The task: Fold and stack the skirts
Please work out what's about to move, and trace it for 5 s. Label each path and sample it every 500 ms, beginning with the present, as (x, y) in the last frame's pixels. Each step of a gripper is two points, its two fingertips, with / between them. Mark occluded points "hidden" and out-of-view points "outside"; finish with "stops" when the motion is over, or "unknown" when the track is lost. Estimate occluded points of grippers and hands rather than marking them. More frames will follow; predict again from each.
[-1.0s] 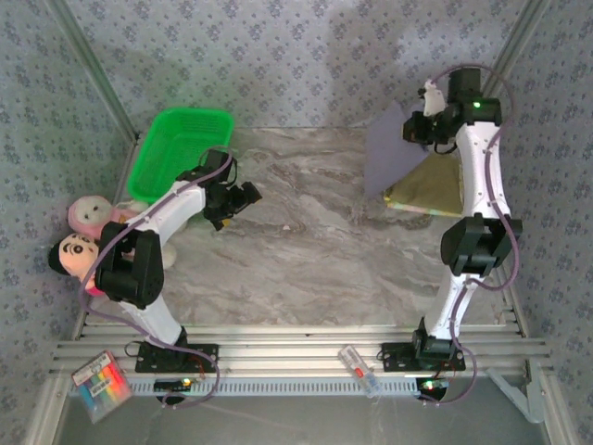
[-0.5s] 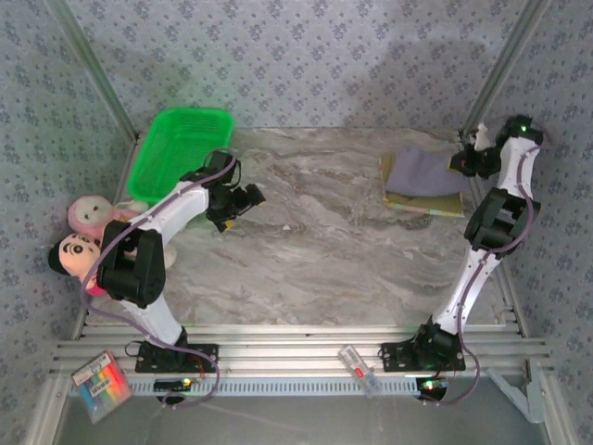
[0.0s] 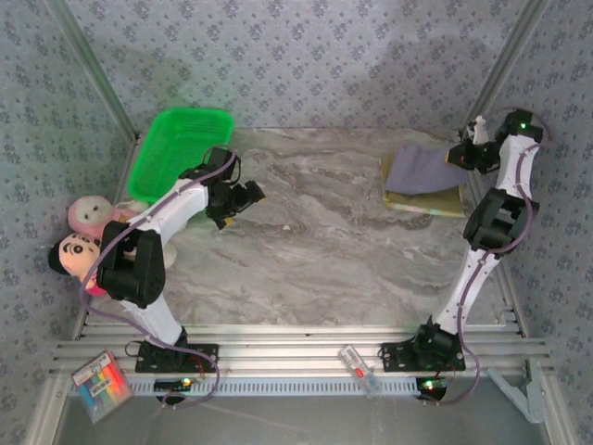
purple folded skirt: (425, 171) (427, 172) (428, 174) (429, 177) (429, 177) (430, 181) stops
robot's left gripper: (233, 220)/(258, 201) (229, 222)/(255, 203) (228, 222)/(254, 203) (227, 221)/(253, 203) (224, 225)/(250, 206) (222, 229)/(248, 211) (221, 228)/(247, 210) (218, 226)/(244, 207) (210, 223)/(236, 203) (153, 227)/(181, 205) (150, 234)/(182, 221)
robot's right gripper: (445, 160)/(446, 160) (442, 158)/(444, 158) (457, 161)/(479, 169) (397, 157)/(420, 161) (396, 170)/(408, 169) (399, 177)/(400, 177) (384, 181)/(397, 177) (405, 175)/(435, 180) (405, 176)/(436, 181) (416, 170)/(450, 179) (403, 217)/(434, 224)

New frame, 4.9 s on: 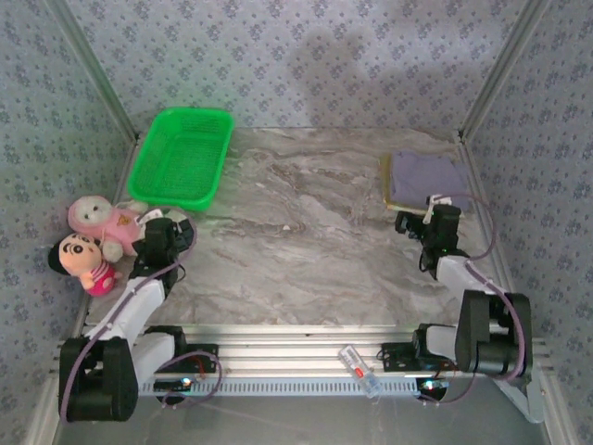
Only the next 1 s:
robot's left gripper: (149, 239)/(180, 225) (163, 218)/(195, 213) (163, 217)/(195, 212)
robot's right gripper: (405, 214)/(436, 221) (393, 214)/(424, 215) (400, 211)/(432, 213)

